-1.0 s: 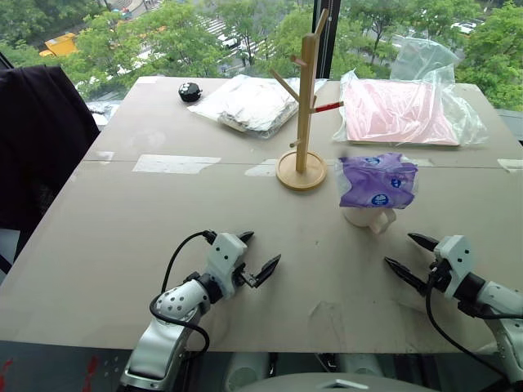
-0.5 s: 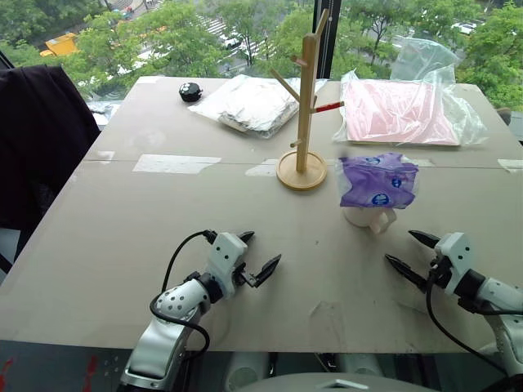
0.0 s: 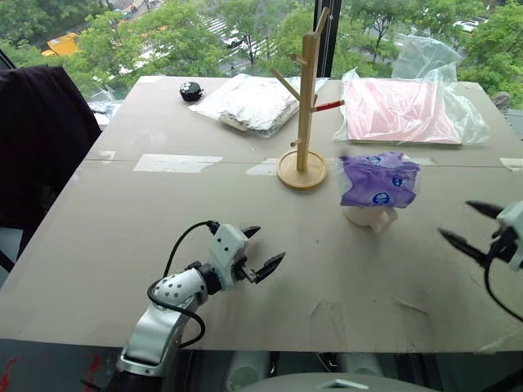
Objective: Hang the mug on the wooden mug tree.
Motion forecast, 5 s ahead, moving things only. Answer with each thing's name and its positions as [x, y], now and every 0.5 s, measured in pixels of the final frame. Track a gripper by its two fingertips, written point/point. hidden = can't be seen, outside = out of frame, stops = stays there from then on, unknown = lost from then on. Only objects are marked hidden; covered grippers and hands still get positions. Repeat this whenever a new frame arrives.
purple tissue pack: [378, 180] [378, 180] [378, 180] [377, 181] [372, 175] [397, 181] [439, 192] [472, 201] stops
pale pink mug: [369, 200] [369, 200] [369, 200] [369, 200] [369, 200] [369, 200] [369, 200] [369, 200] [368, 200] [366, 200] [366, 188]
left gripper: [261, 227]/[285, 252] [271, 217]/[293, 249] [277, 216]/[297, 254] [279, 213]/[298, 252] [281, 212]/[300, 252] [293, 204]/[312, 243] [311, 195]/[329, 233] [320, 191]/[338, 227] [319, 196]/[337, 232] [317, 201]/[335, 237] [309, 194]/[333, 227]
right gripper: [466, 202]/[438, 229] [434, 173]/[410, 207] [374, 174]/[358, 216] [360, 174]/[349, 213] [357, 182]/[359, 202] [376, 188]/[371, 208] [409, 198]/[390, 221] [425, 216]/[393, 236] [407, 217]/[385, 229] [389, 219]/[377, 223] [384, 189]/[378, 192]

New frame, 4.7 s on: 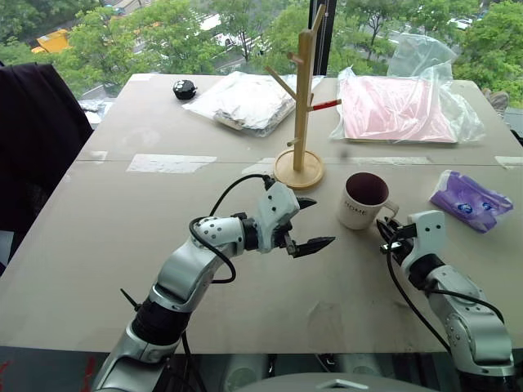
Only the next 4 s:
pale pink mug: [364, 201] [367, 180] [366, 157] [352, 130] [345, 128] [339, 125] [331, 131] [322, 138] [322, 138]
left gripper: [317, 202]/[336, 238] [304, 189]/[330, 220] [291, 175]/[325, 202] [280, 161]/[319, 187] [278, 155]/[318, 179] [268, 146]/[310, 167] [259, 143]/[302, 163] [258, 174]/[296, 193] [259, 220]/[289, 238]
right gripper: [385, 217]/[377, 220] [384, 170]/[379, 173] [378, 124]/[378, 129] [360, 93]/[359, 99] [351, 90]/[350, 97] [345, 87]/[345, 94] [345, 75]/[341, 98] [367, 100]/[357, 140] [396, 170]/[381, 199]

